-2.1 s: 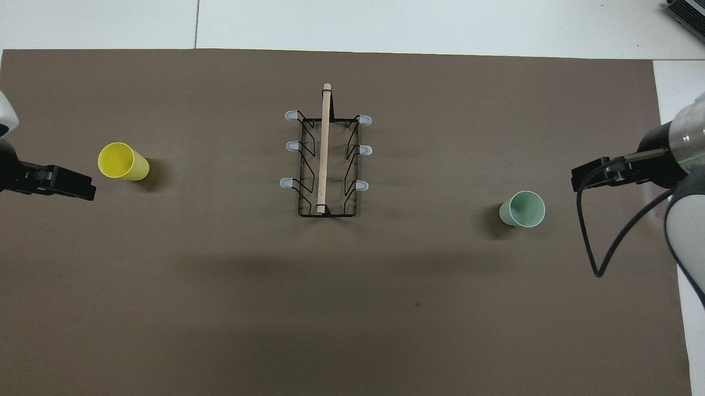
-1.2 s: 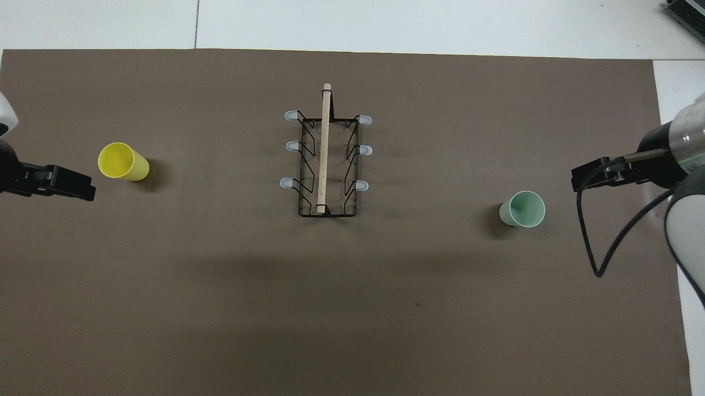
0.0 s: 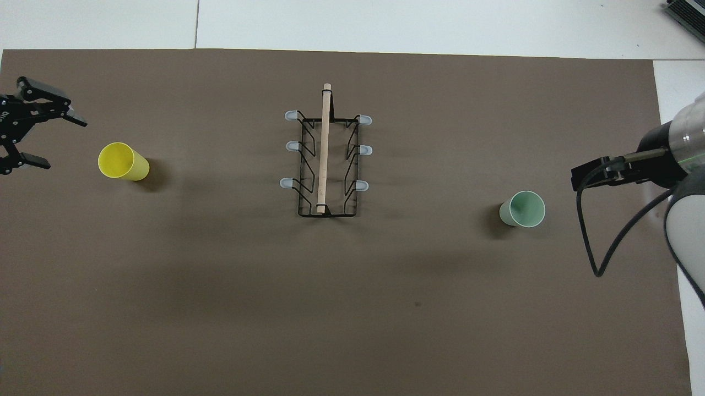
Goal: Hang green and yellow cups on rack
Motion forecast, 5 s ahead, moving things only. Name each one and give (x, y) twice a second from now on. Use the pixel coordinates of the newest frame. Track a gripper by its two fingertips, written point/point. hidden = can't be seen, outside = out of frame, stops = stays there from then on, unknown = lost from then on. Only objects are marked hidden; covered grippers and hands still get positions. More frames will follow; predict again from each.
yellow cup: (122, 162) (122, 162) (122, 162) (122, 162) (122, 162) (123, 161) (127, 157) (136, 147) (146, 132) (151, 121) (189, 131)
robot's left gripper: (79, 125)/(45, 165) (87, 117)/(67, 159) (79, 113)/(69, 153) (64, 128)/(64, 167) (77, 148)/(89, 183) (104, 156)/(124, 185) (119, 149)/(141, 176) (137, 140)/(158, 164) (141, 119)/(156, 145) (142, 105)/(149, 136) (187, 111)/(176, 141)
robot's right gripper: (635, 177)/(577, 184) (610, 161)/(555, 175) (553, 164)/(505, 180) (518, 173)/(478, 191) (517, 186)/(481, 208) (505, 190)/(475, 218) (511, 180)/(493, 216) (502, 181)/(494, 220) (503, 186)/(499, 224) (505, 184)/(505, 223) (504, 184)/(508, 222)

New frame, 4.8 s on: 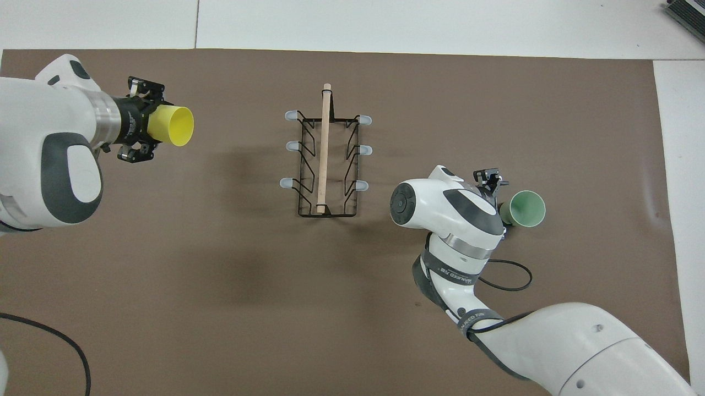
yellow cup: (171, 125) (225, 141) hidden (261, 165) (263, 165) (273, 171) hidden (291, 184) stops
pale green cup: (522, 209) (522, 209) (522, 209) (522, 209) (522, 209) (523, 209) (528, 209) (532, 212) (531, 206) (516, 196) hidden
robot's left gripper: (167, 106)/(163, 137) (223, 118)/(205, 144) (260, 142)/(235, 162) (277, 152)/(250, 171) (276, 151)/(250, 169) (288, 156)/(260, 177) (298, 149)/(262, 178) (262, 143)/(217, 162) (202, 144)/(152, 151) (130, 162)/(77, 160) (99, 167)/(43, 163)
robot's right gripper: (505, 184)/(508, 223) (496, 185)/(503, 223) (489, 197)/(498, 234) (492, 200)/(503, 236) (498, 194)/(510, 230) (510, 196)/(522, 232) (520, 195)/(530, 231) (525, 201)/(532, 227) (523, 194)/(528, 220) (505, 176)/(502, 204) (484, 180)/(473, 209)

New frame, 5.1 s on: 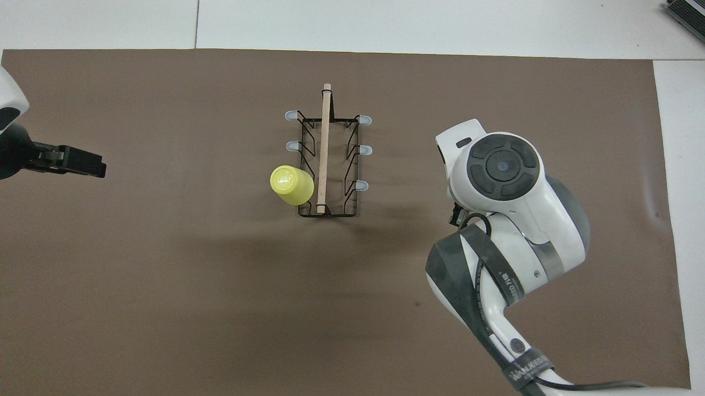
pale green cup: hidden (430, 166) (414, 136) (401, 115) (364, 150) (356, 168) (358, 177) (353, 182) (354, 187) stops
robot's right gripper: (472, 175)/(461, 204) (434, 155)/(419, 184) (411, 124)/(393, 153) (401, 96)/(380, 126) (357, 134)/(335, 162) (354, 150)/(334, 176) (357, 160)/(337, 185) (349, 166)/(329, 191) (352, 169)/(334, 193) (363, 165)/(336, 198) (361, 161)/(330, 194)

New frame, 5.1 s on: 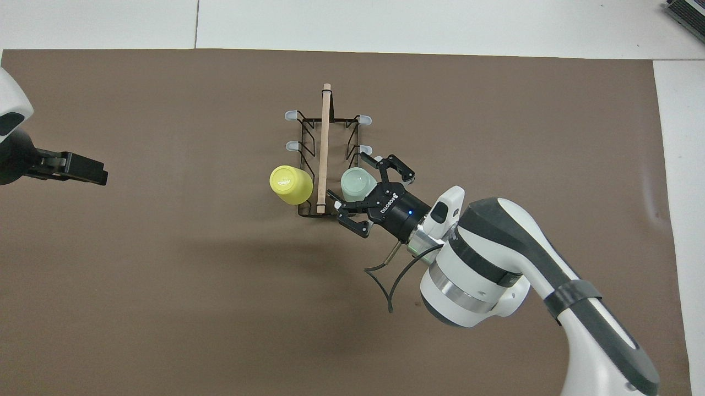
robot's right gripper: (360, 157)/(330, 192) (394, 122)/(370, 166) (441, 134)/(435, 181) (483, 163)/(486, 209) (516, 182)/(504, 224) (532, 191)/(506, 224) (555, 217)/(515, 245) (580, 209)/(538, 232) (592, 200)/(548, 221) (592, 199)/(546, 218) (601, 203)/(548, 216)

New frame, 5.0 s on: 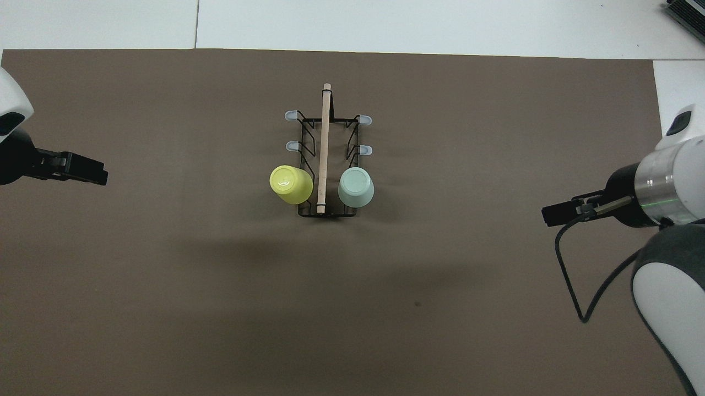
robot's right gripper: (600, 203)/(547, 215) (610, 207)/(556, 220) (615, 211)/(560, 221) stops

